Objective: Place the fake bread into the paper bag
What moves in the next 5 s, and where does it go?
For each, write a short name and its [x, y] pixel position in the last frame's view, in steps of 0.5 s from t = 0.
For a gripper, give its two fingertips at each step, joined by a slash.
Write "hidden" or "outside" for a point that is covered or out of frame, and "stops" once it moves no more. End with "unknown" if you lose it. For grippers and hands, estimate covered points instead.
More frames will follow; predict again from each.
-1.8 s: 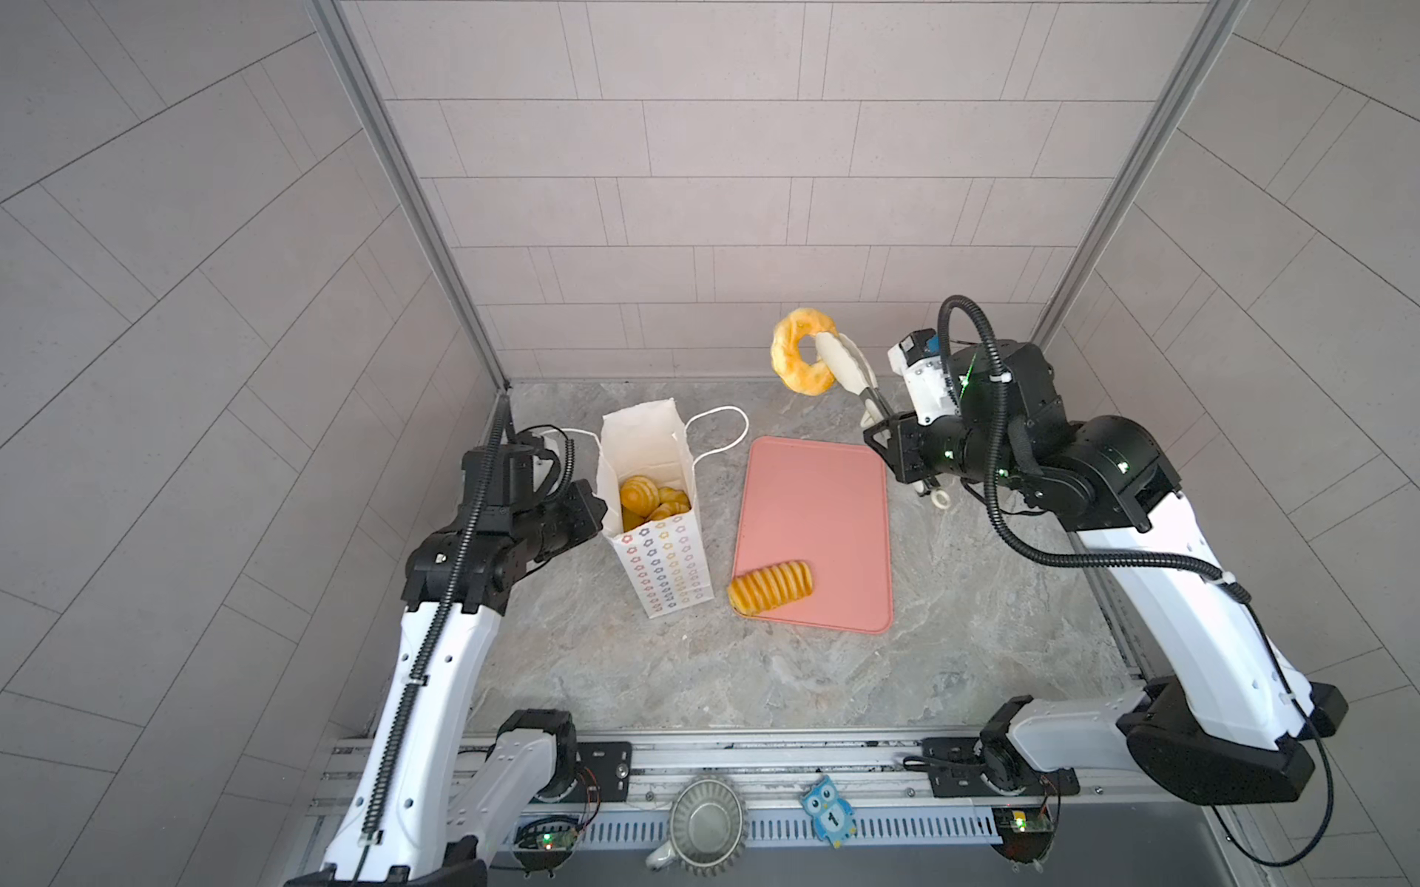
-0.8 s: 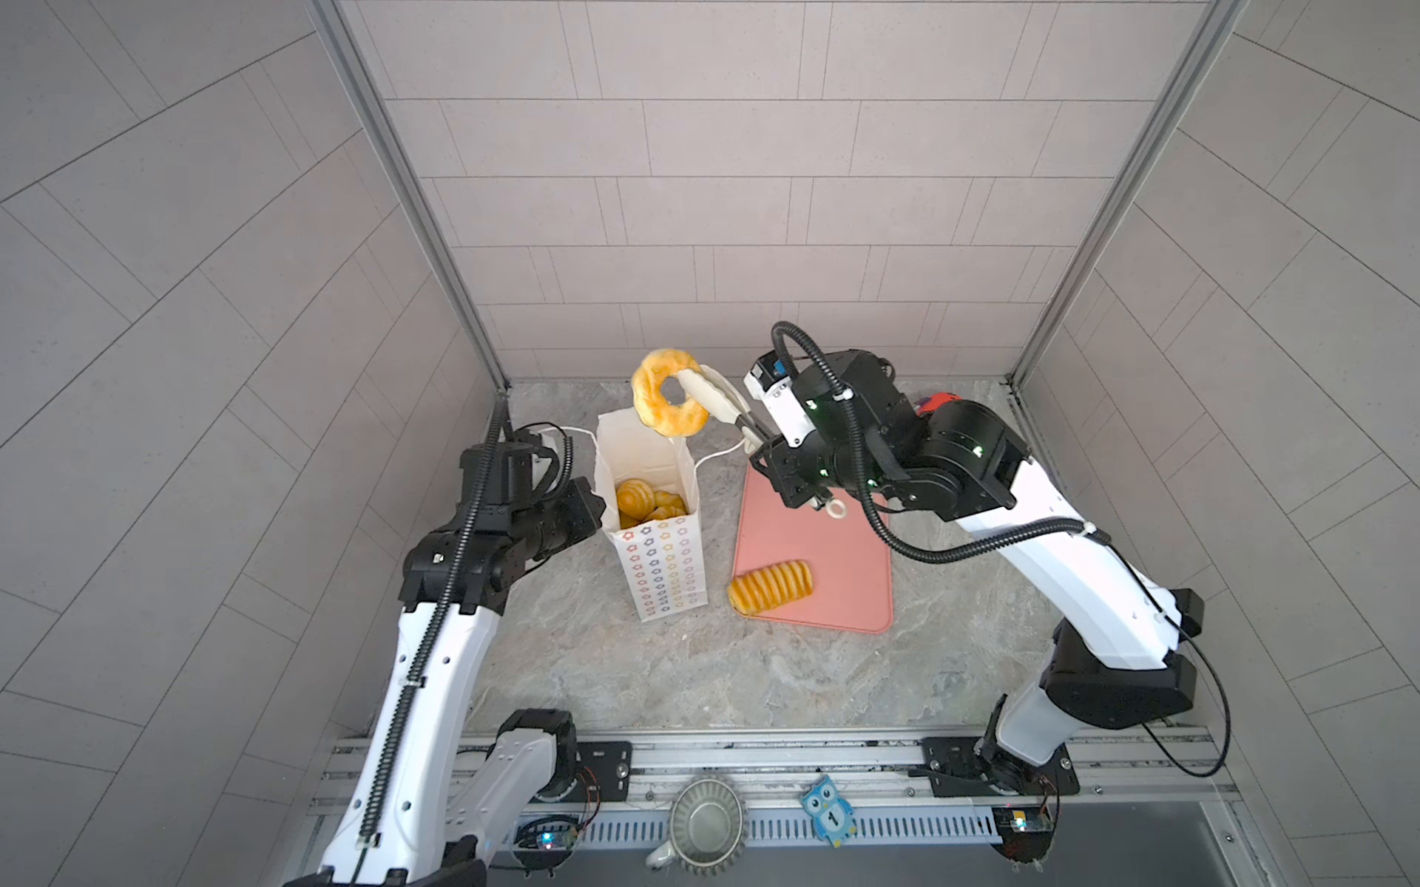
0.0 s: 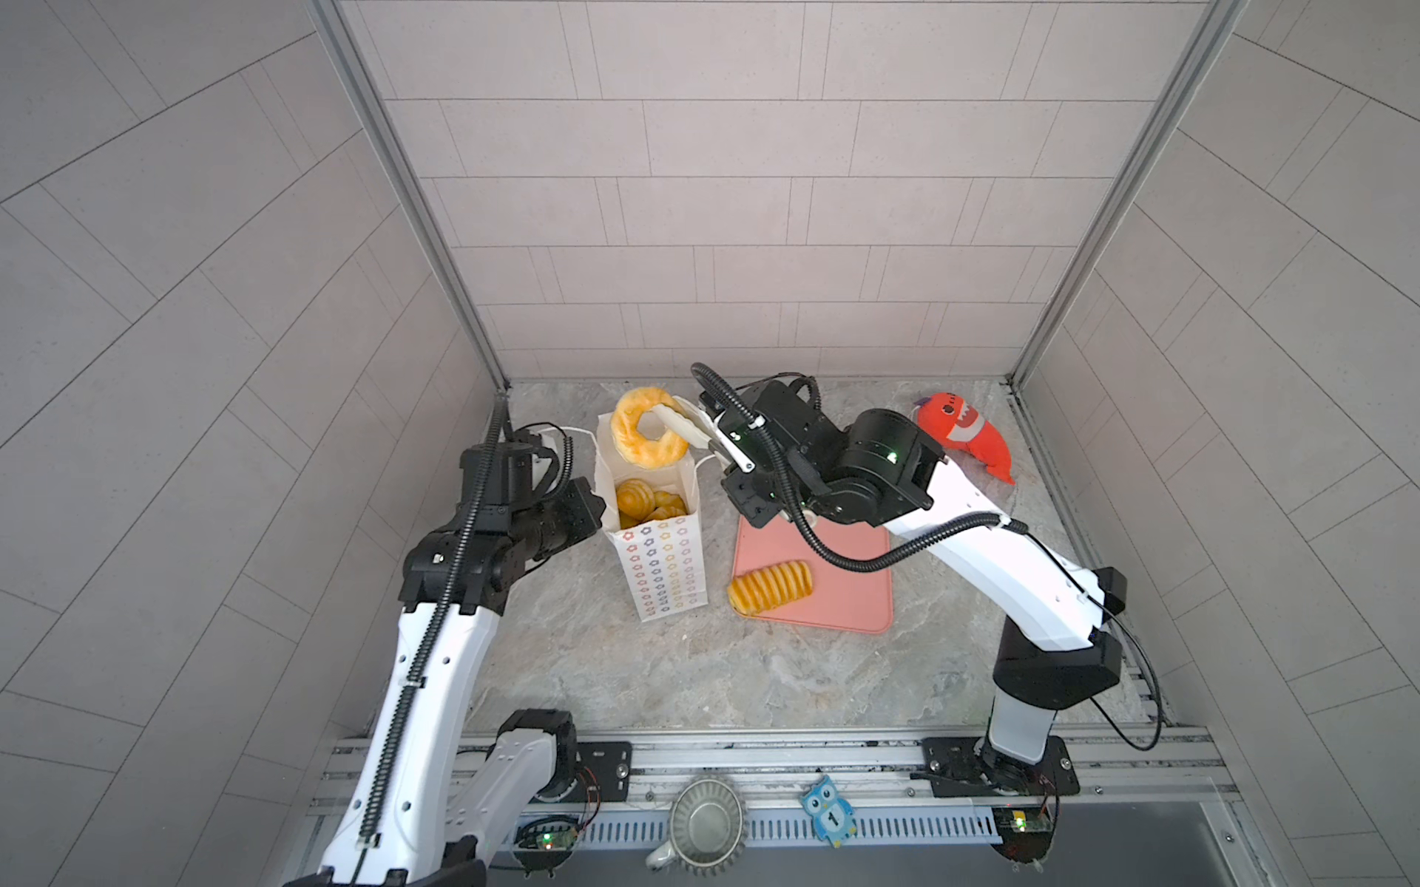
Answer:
ring-shaped bread: [650, 428] [643, 448] [651, 474] [657, 492] stops
white-tipped tongs: [723, 452] [710, 472] [709, 472] [712, 467] [757, 439] [851, 432] [872, 487] [870, 539] [861, 576] [848, 598] [839, 608]
right gripper: [725, 477]/[743, 459] [708, 492]/[728, 477] [705, 495]/[730, 475] [710, 492]/[737, 469] [757, 465]/[785, 444] [842, 457]/[875, 439] [862, 504]/[894, 489] [858, 549]/[890, 536] [849, 582]/[878, 570] [836, 601]/[864, 591] [828, 612]/[854, 601]

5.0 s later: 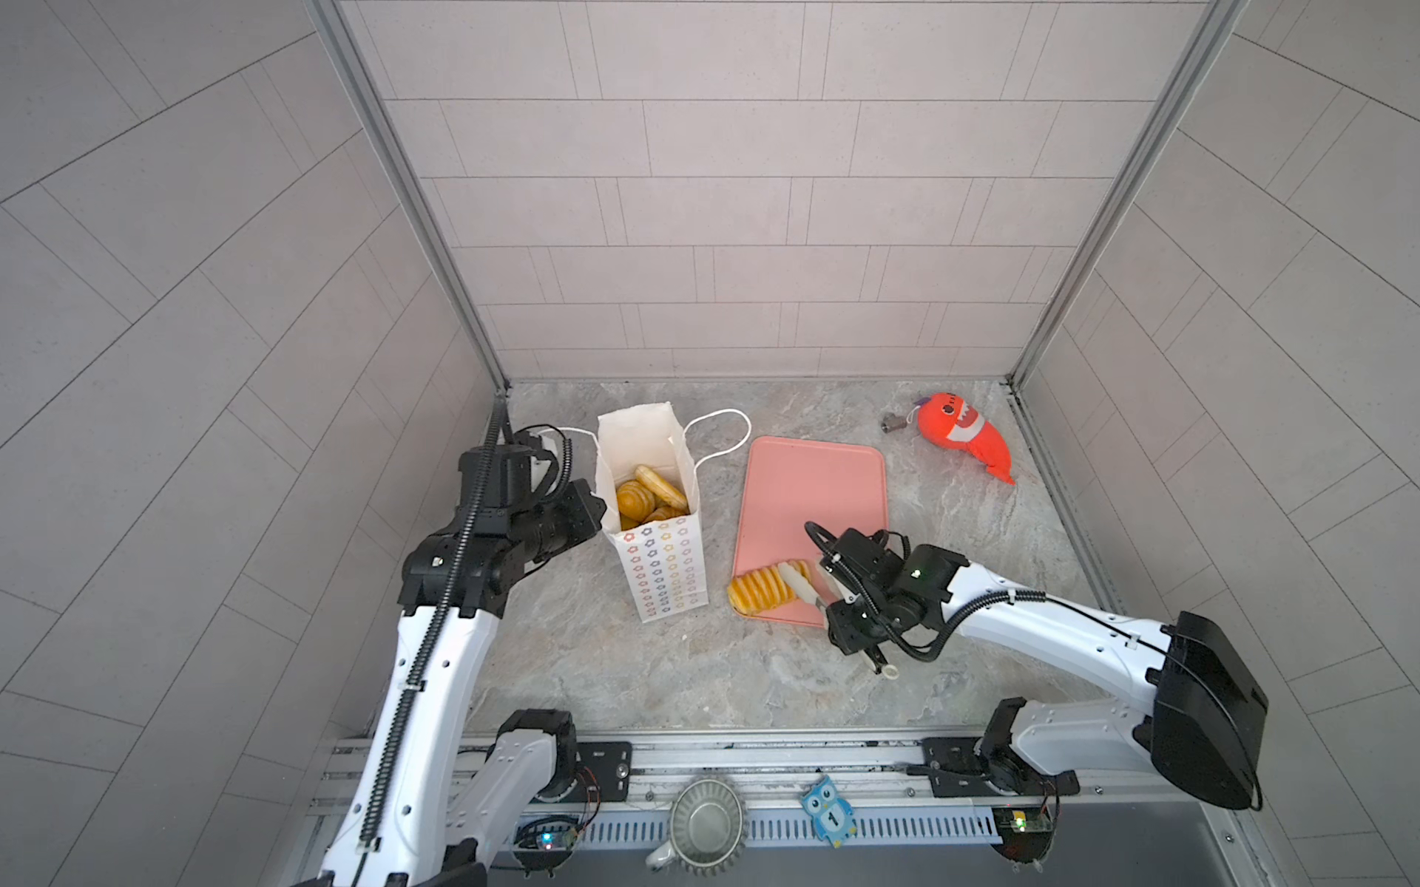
ridged bread roll: [770, 585] [772, 583] [785, 558] [803, 517] [818, 474] [826, 436] [820, 401] [765, 384] [706, 392] [677, 411] [656, 438]
white-tipped tongs: [839, 608] [839, 608] [853, 592] [870, 562] [886, 527] [897, 495] [895, 459] [851, 438] [798, 429] [766, 428] [733, 447]
right gripper: [828, 612]/[854, 601] [830, 610]/[848, 601] [844, 596]/[862, 588] [860, 569]/[878, 561] [875, 537]/[893, 528] [886, 508]/[906, 499] [882, 476]/[904, 468] [839, 458]/[860, 447] [793, 453]/[812, 440] [767, 452]/[785, 439] [737, 473]/[753, 457]

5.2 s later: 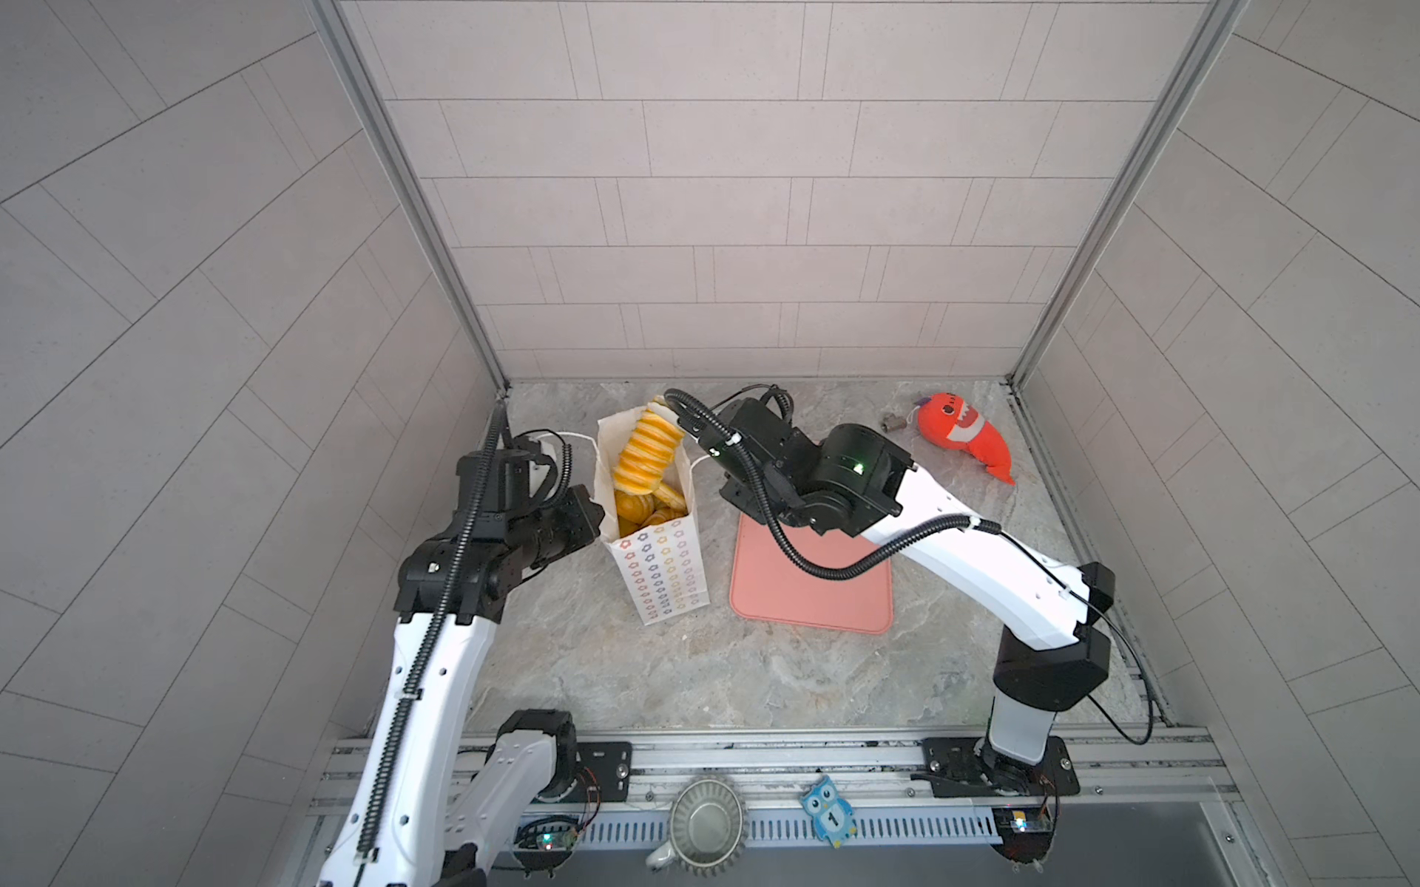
ridged bread roll: [648, 450] [650, 472] [659, 497] [648, 501] stops
white-tipped tongs: [719, 457] [712, 468] [710, 466] [727, 455] [785, 434] [885, 427] [958, 473] [955, 523] [958, 541] stops
left gripper: [603, 510]/[599, 514] [603, 510]/[599, 514] [603, 510]/[599, 514] [612, 496]/[590, 488] [603, 471]/[572, 455] [550, 448]/[516, 429] [501, 459]/[459, 428] [517, 506]/[478, 484] [539, 508]/[504, 486] [557, 509]/[523, 482] [574, 509]/[542, 479]
right gripper: [723, 483]/[739, 466] [712, 497]/[728, 479] [708, 501]/[734, 475] [721, 491]/[749, 465] [775, 464]/[805, 441] [873, 446]/[902, 433] [945, 477]/[971, 475] [944, 517]/[966, 515] [947, 528]/[970, 526] [954, 515]/[981, 518] [960, 502]/[993, 511]

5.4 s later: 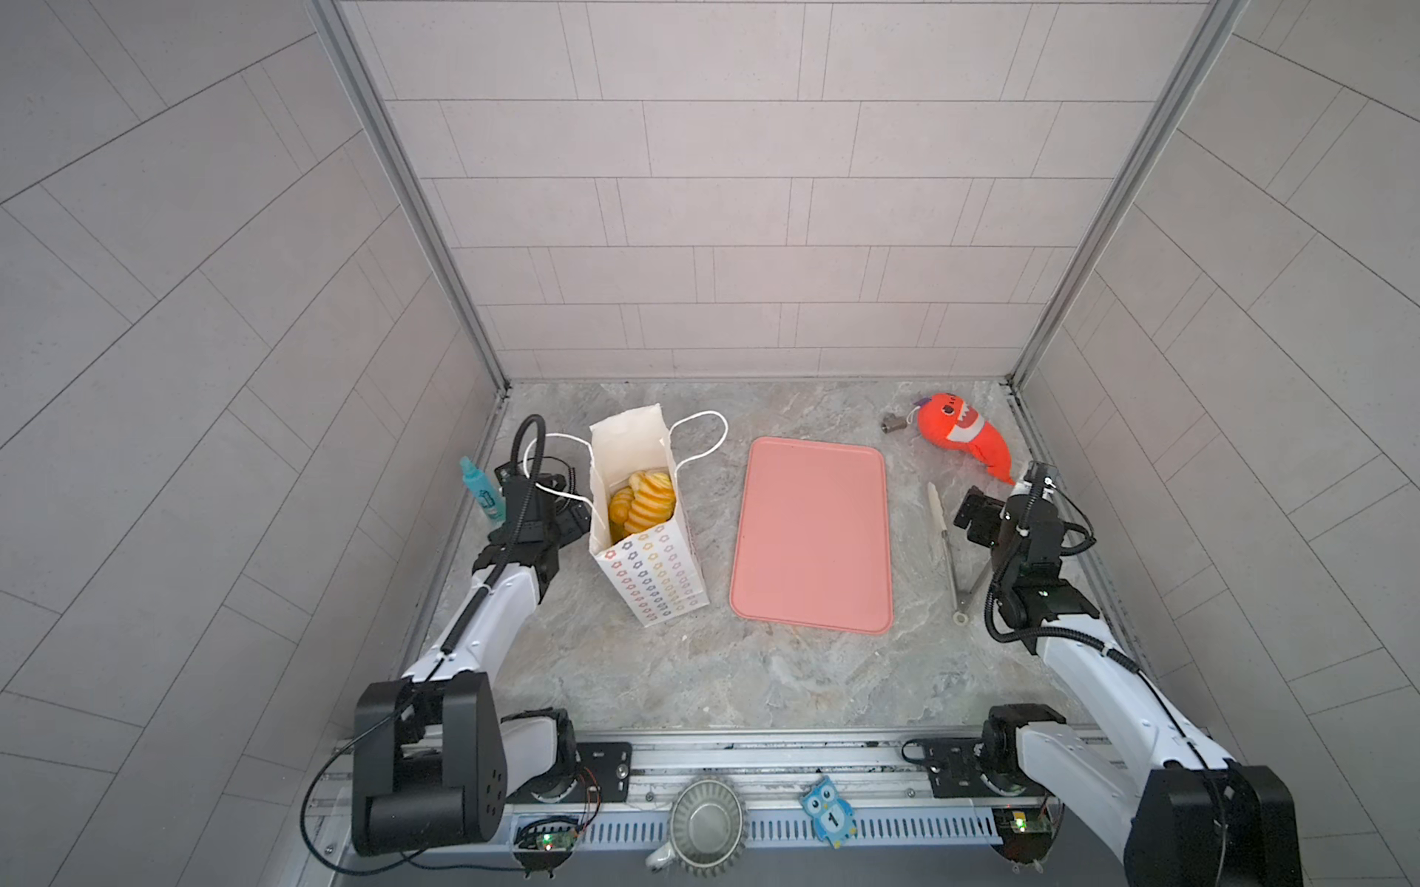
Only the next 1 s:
left gripper: [588, 510]/[557, 477] [568, 517]/[522, 514] [571, 522]/[527, 520]
right gripper: [965, 492]/[1003, 506] [934, 514]/[981, 513] [925, 505]/[973, 503]

